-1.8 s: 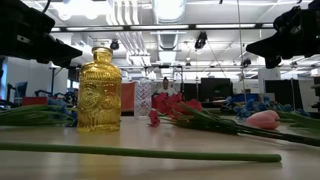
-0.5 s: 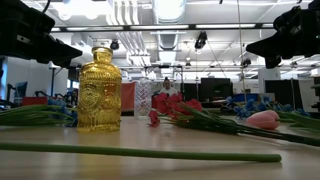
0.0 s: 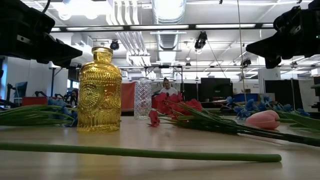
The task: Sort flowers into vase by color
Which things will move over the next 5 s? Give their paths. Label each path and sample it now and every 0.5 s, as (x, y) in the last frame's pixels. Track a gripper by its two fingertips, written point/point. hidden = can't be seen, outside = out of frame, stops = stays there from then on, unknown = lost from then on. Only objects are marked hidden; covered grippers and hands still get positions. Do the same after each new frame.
red flower bunch: (202, 118) (202, 118) (202, 118) (202, 118) (202, 118) (202, 118) (202, 118) (202, 118) (202, 118) (205, 117) (184, 66)
robot's left gripper: (80, 53)/(80, 53) (83, 23)/(83, 23) outside outside (91, 10)/(91, 10) (95, 14)/(95, 14) outside outside outside outside outside
robot's right gripper: (246, 54)/(246, 54) (246, 52)/(245, 52) (246, 49)/(245, 50) (241, 45)/(241, 46) (233, 64)/(233, 65) (234, 75)/(234, 76) (240, 87)/(241, 88) (223, 88)/(229, 92) (206, 126)/(221, 125) (206, 129)/(213, 128) (198, 82)/(199, 83)

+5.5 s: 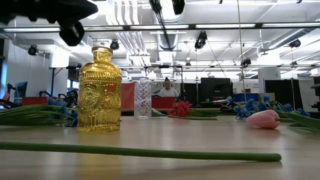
red flower bunch: (156, 3) (161, 10) (155, 20) (154, 31) (153, 42) (153, 45) stops
blue flower bunch: (34, 115) (34, 115) (34, 115) (34, 115) (34, 115) (34, 115) (34, 115) (34, 115) (33, 115) (32, 106) (53, 42)
robot's left gripper: (97, 10)/(97, 10) (63, 49)/(63, 49) (47, 45)/(47, 45) (44, 47)/(44, 47) (45, 47)/(45, 47) (48, 47)/(48, 47) (40, 57)/(42, 55) (12, 95)/(18, 99) (7, 115)/(12, 123) (6, 121)/(7, 121) (68, 39)/(68, 39)
robot's right gripper: outside (160, 2)/(160, 3) (152, 15)/(153, 15) (150, 19)/(151, 21) (149, 28)/(153, 34) (155, 41)/(161, 50) (180, 52)/(187, 62) (191, 54)/(198, 64) (191, 53)/(198, 63) (192, 48)/(197, 60) (195, 18)/(195, 35)

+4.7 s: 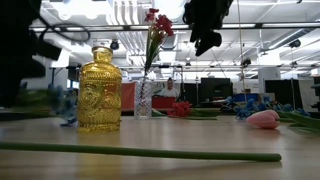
blue flower bunch: (31, 100) (67, 4) hidden (122, 2) (129, 2) (144, 7) (161, 12) (165, 7) (163, 12) stops
robot's left gripper: (9, 103)/(9, 104) outside outside outside outside outside (123, 43)/(128, 36) (118, 62)/(120, 59) (122, 70)/(125, 68) (125, 73)/(130, 70) (128, 69)/(134, 65)
robot's right gripper: (193, 40)/(198, 54) outside/(180, 15) outside outside outside outside outside outside (154, 5)/(154, 5) stops

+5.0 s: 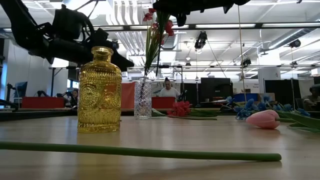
blue flower bunch: (163, 13) (163, 13) (163, 14) (160, 17) (157, 15) (154, 20) (153, 23) (155, 22) (155, 24) (153, 28) (151, 35)
robot's left gripper: (128, 69)/(134, 65) (132, 83)/(138, 81) (135, 91)/(142, 89) (141, 95)/(149, 94) (142, 100)/(148, 99) stops
robot's right gripper: (154, 6)/(154, 6) (154, 6)/(154, 7) (152, 8)/(152, 8) (150, 10)/(151, 10) (150, 4)/(150, 4) (148, 10)/(148, 10) (147, 19)/(147, 19) (148, 16)/(148, 16) (146, 20)/(146, 20) (145, 25)/(146, 26) (150, 38)/(154, 41)

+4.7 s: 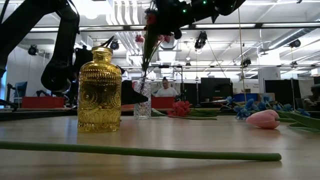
blue flower bunch: (153, 30) (150, 38) (147, 47) (146, 49) (146, 48) stops
yellow flower with long stem: (174, 116) (174, 116) (174, 116) (174, 116) (174, 116) (174, 116) (174, 116) (174, 116) (174, 116) (174, 116) (180, 105)
robot's left gripper: (142, 101)/(147, 101) (142, 102)/(147, 101) (142, 102)/(147, 101) (142, 102)/(146, 102) (141, 102)/(147, 102) (140, 104)/(146, 102) (127, 91)/(132, 88) (114, 65)/(116, 57) (113, 47)/(113, 36) (111, 40)/(111, 29) (111, 31)/(109, 17)
robot's right gripper: (146, 30)/(148, 32) (150, 38)/(154, 41) (148, 47)/(148, 47) (146, 53)/(147, 53) (147, 45)/(151, 48) (157, 40)/(162, 46) (187, 52)/(192, 57) (194, 78)/(198, 81) (177, 107)/(183, 108) (182, 120)/(185, 120) (187, 107)/(187, 107)

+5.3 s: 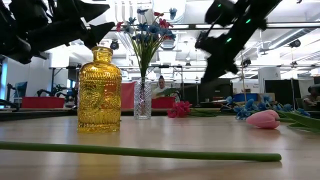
yellow flower with long stem: (186, 88) (198, 74) (187, 13) hidden (180, 0) (179, 0) (180, 0) hidden hidden hidden (106, 3)
robot's left gripper: (114, 22)/(110, 7) (114, 21)/(109, 6) outside outside outside outside outside outside outside outside outside
robot's right gripper: (204, 83)/(204, 83) (224, 63)/(224, 63) outside outside outside outside outside outside outside/(178, 0) stops

